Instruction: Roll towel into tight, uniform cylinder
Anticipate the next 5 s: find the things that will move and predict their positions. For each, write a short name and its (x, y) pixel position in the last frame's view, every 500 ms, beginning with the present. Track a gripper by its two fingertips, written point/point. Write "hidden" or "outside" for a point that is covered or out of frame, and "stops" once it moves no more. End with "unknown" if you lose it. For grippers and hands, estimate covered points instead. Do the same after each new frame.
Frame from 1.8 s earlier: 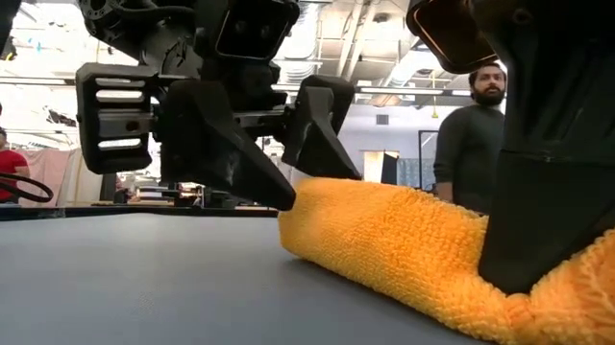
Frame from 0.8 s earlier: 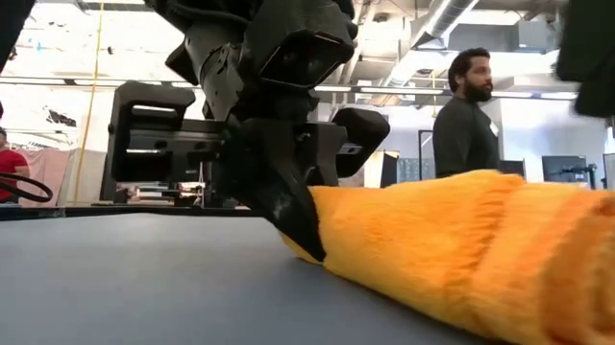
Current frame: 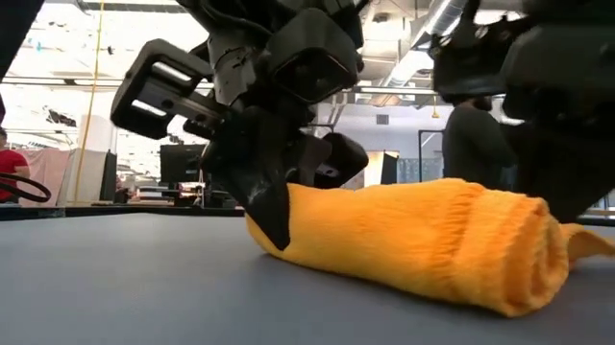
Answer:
orange towel: (415, 244) (368, 222) (357, 221) (357, 228) (373, 228) (415, 229) (458, 230) (474, 234) (479, 235) (454, 225) (418, 227)
left gripper: (283, 247)/(307, 218) (284, 228)/(300, 213) (278, 227)/(293, 212) (278, 226)/(293, 212) (259, 224)/(293, 209) (293, 208)/(325, 189) (327, 191)/(358, 170) (356, 238)/(382, 198) (365, 242)/(377, 214) (324, 216)/(338, 196) (292, 230)/(316, 209)
right gripper: (533, 211)/(562, 220) (459, 161)/(480, 153) (381, 161)/(408, 149) (383, 232)/(413, 206) (392, 245)/(423, 216) (433, 244)/(464, 214) (474, 242)/(506, 213) (488, 246)/(519, 217) (508, 246)/(536, 217) (491, 222)/(523, 197) (539, 200)/(573, 213)

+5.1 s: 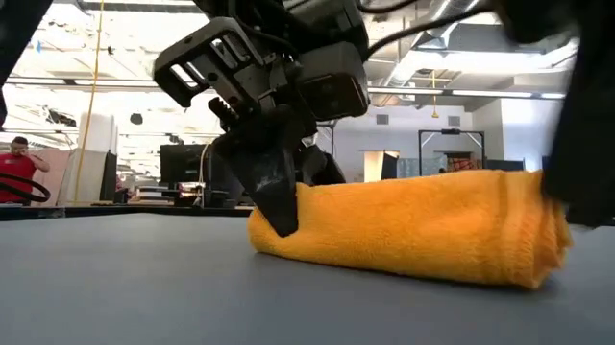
orange towel: (411, 228) (395, 224) (385, 229) (409, 232) (454, 230) (492, 228) (503, 227) (517, 227) (529, 230) (536, 235) (538, 236)
left gripper: (286, 235)/(312, 213) (286, 231)/(310, 211) (285, 229)/(309, 211) (297, 206)/(317, 190) (316, 168)/(329, 157) (338, 146)/(347, 138) (370, 193)/(388, 179) (400, 211)/(421, 196) (425, 184)/(440, 172) (447, 233)/(461, 214) (459, 247)/(470, 227)
right gripper: (553, 196)/(586, 218) (448, 175)/(449, 171) (427, 224)/(426, 193) (484, 250)/(489, 214) (553, 226)/(559, 203) (609, 206)/(613, 192) (606, 196)/(613, 185) (609, 193)/(613, 182) outside outside outside

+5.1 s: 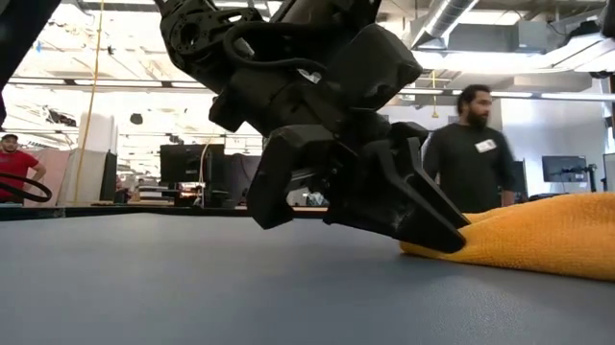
orange towel: (538, 236) (538, 234) (538, 232) (540, 231) (547, 232) (554, 232) (552, 231) (516, 222) (484, 216) (477, 221) (484, 224)
left gripper: (460, 247)/(472, 227) (462, 227)/(474, 209) (464, 206)/(477, 191) (469, 194)/(482, 179) (488, 216)/(500, 195) (507, 238)/(519, 210) (511, 252)/(522, 221) (456, 240)/(467, 217) (413, 236)/(430, 213) (403, 236)/(420, 213) (374, 212)/(395, 197)
right gripper: outside outside outside (613, 220)/(613, 201) outside outside outside (613, 187)/(613, 172) (534, 141)/(519, 125) (521, 223)/(504, 182) (566, 247)/(559, 196)

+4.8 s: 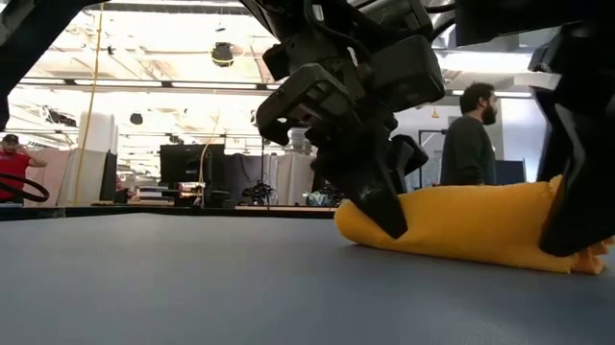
orange towel: (476, 226) (495, 221) (486, 213) (432, 198) (376, 197) (340, 177) (283, 146) (203, 110) (126, 109) (101, 162) (96, 185)
left gripper: (400, 236)/(416, 213) (335, 176)/(363, 174) (288, 117)/(321, 118) (266, 57)/(295, 34) (311, 104)/(349, 92) (336, 181)/(354, 156) (288, 170)/(300, 143) (212, 129)/(223, 105) (153, 121)/(161, 100) (146, 172)/(151, 152) (145, 198)/(150, 177)
right gripper: (552, 251)/(540, 196) (587, 241)/(587, 196) (576, 222)/(584, 186) (496, 189)/(506, 159) (424, 187)/(440, 161) (381, 161)/(405, 140) (379, 127)/(381, 112) (399, 93)/(386, 81) (420, 70)/(410, 56) (397, 61)/(387, 45) (370, 53)/(361, 35)

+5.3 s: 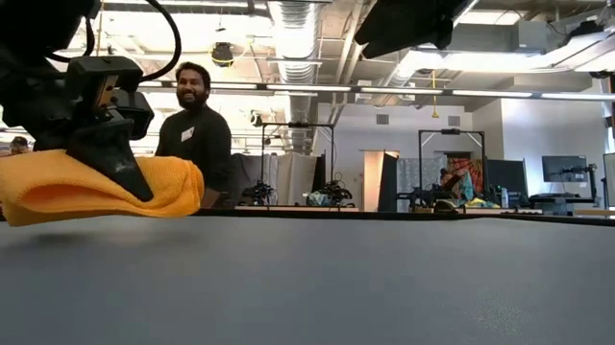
orange towel: (98, 187) (109, 168) (115, 163) (104, 203) (103, 203) (97, 203) (91, 203) (88, 203) (88, 203) (88, 204) (84, 207)
left gripper: (149, 199)/(154, 178) (147, 181)/(152, 161) (142, 178)/(147, 158) (129, 224)/(138, 202) (130, 227)/(141, 203) (122, 227)/(137, 203) (115, 226)/(133, 202) (101, 222)/(135, 197) (93, 183)/(132, 168) (86, 141)/(116, 140) (47, 179)/(77, 175)

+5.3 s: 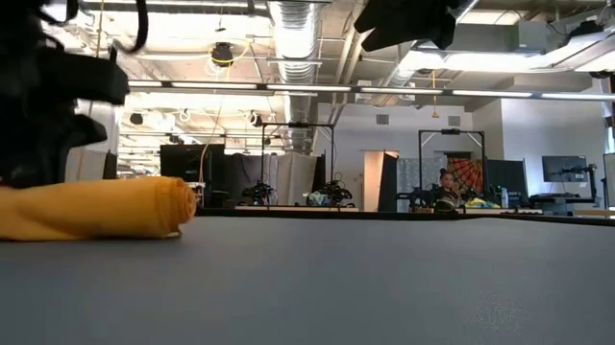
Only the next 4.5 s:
orange towel: (82, 209) (84, 211) (84, 211) (84, 211) (85, 211) (113, 210) (153, 208) (161, 208) stops
left gripper: (24, 201)/(53, 196) (60, 179)/(71, 180) (96, 77)/(104, 73) (90, 141)/(121, 144) (93, 197)/(128, 195) (116, 215)/(150, 206) (133, 203)/(189, 203) (133, 185)/(179, 188) (208, 64)/(215, 86) (178, 37)/(183, 54)
right gripper: (365, 49)/(356, 28) (359, 40)/(351, 18) (349, 25)/(342, 4) (348, 20)/(342, 3) (348, 17)/(342, 2) (357, 10)/(351, 1) (370, 0)/(365, 0) (375, 0)/(370, 0) (378, 44)/(373, 37) (409, 87)/(406, 80)

